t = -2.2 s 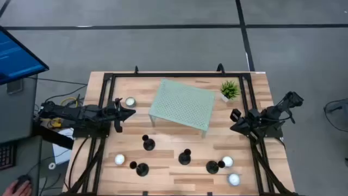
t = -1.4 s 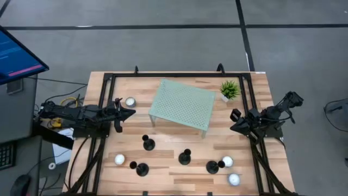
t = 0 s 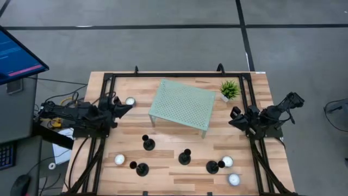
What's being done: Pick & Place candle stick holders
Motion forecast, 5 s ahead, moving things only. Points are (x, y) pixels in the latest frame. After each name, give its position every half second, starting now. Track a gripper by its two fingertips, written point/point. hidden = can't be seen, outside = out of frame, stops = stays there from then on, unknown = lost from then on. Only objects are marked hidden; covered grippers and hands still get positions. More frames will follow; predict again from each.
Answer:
left gripper: (133, 106)/(133, 107) (132, 104)/(132, 106) (138, 112)/(138, 113) (151, 125)/(150, 127) (141, 127)/(139, 129) (134, 149)/(129, 151) (148, 145)/(146, 148) (158, 141)/(154, 144) (148, 146)/(139, 151) (151, 157)/(141, 159) (148, 159)/(138, 161)
right gripper: (228, 122)/(228, 123) (234, 109)/(234, 113) (238, 103)/(239, 110) (240, 103)/(242, 112) (249, 97)/(251, 104) (248, 95)/(250, 101) (247, 94)/(250, 102) (247, 94)/(250, 101) (247, 94)/(250, 102) stops

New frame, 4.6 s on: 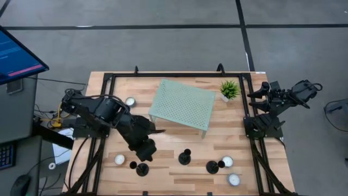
left gripper: (152, 160)/(142, 161) (147, 159)/(136, 161) (144, 159)/(132, 161) (145, 159)/(133, 163) (145, 156)/(133, 159) (132, 137)/(120, 143) (118, 134)/(108, 141) (116, 141)/(107, 150) (116, 148)/(109, 158) (120, 148)/(114, 159) (123, 148)/(119, 160)
right gripper: (247, 95)/(249, 104) (247, 95)/(249, 104) (247, 95)/(248, 104) (247, 95)/(248, 104) (247, 94)/(247, 102) (247, 94)/(247, 102) (247, 94)/(247, 101) (247, 92)/(247, 100) (247, 91)/(247, 98) (248, 89)/(247, 95) (249, 86)/(247, 93)

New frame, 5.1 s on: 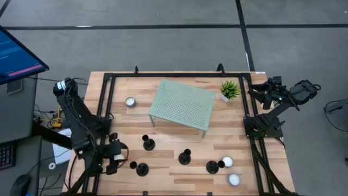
tall black candlestick holder: (140, 168) (140, 168) (140, 168) (140, 168) (139, 167) (144, 158) (148, 112) (158, 83) (170, 76) stops
left gripper: (124, 148)/(120, 161) (129, 151)/(127, 163) (134, 156)/(133, 167) (140, 159)/(137, 170) (140, 162)/(138, 168) (142, 152)/(141, 153) (144, 107)/(144, 109) (156, 78)/(157, 80) (170, 71)/(170, 73) (170, 66)/(170, 68) (171, 69)/(171, 71)

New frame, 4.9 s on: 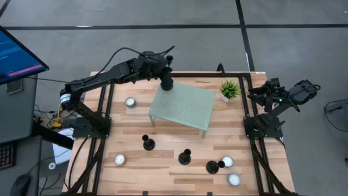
left gripper: (171, 69)/(171, 71) (171, 70)/(171, 72) (171, 71)/(171, 73) (171, 72)/(171, 74) (171, 72)/(171, 74) (172, 72)/(172, 74) (171, 72)/(173, 76) (170, 71)/(174, 79) (162, 67)/(167, 77) (144, 62)/(148, 69) (135, 64)/(136, 66)
right gripper: (249, 90)/(247, 96) (249, 90)/(247, 96) (249, 90)/(247, 96) (249, 90)/(247, 96) (249, 90)/(247, 96) (249, 90)/(247, 96) (249, 90)/(247, 96) (249, 90)/(247, 96) (249, 90)/(247, 96) (245, 86)/(245, 97) (222, 107)/(222, 119)

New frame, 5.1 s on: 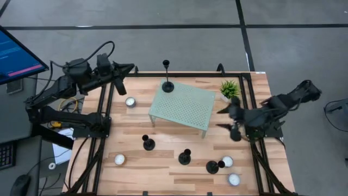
short black candlestick holder: (185, 157) (185, 157) (185, 157) (185, 157) (185, 157) (187, 160) (188, 163) stops
left gripper: (134, 64)/(134, 66) (131, 64)/(131, 65) (123, 63)/(123, 64) stops
right gripper: (216, 113)/(216, 125) (197, 129)/(200, 140) (187, 142)/(193, 152) (184, 149)/(190, 158) (183, 148)/(189, 158) (183, 150)/(187, 156) (183, 150)/(185, 153) (184, 144)/(186, 149) (187, 136)/(191, 146) (185, 147)/(190, 157) (185, 152)/(191, 163)

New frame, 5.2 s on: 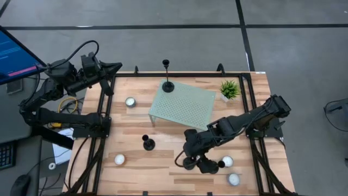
short black candlestick holder: (190, 162) (190, 162) (190, 162) (188, 161) (186, 158) (184, 155) (186, 138) (190, 112) (192, 104) (194, 101) (196, 99)
right gripper: (185, 154)/(191, 164) (186, 156)/(192, 166) (186, 157)/(191, 165) (186, 156)/(190, 162) (186, 154)/(189, 158) (185, 152)/(187, 155) (187, 135)/(188, 137) (190, 108)/(190, 110) (189, 99)/(190, 101) (188, 94)/(189, 96) (187, 90)/(188, 91)

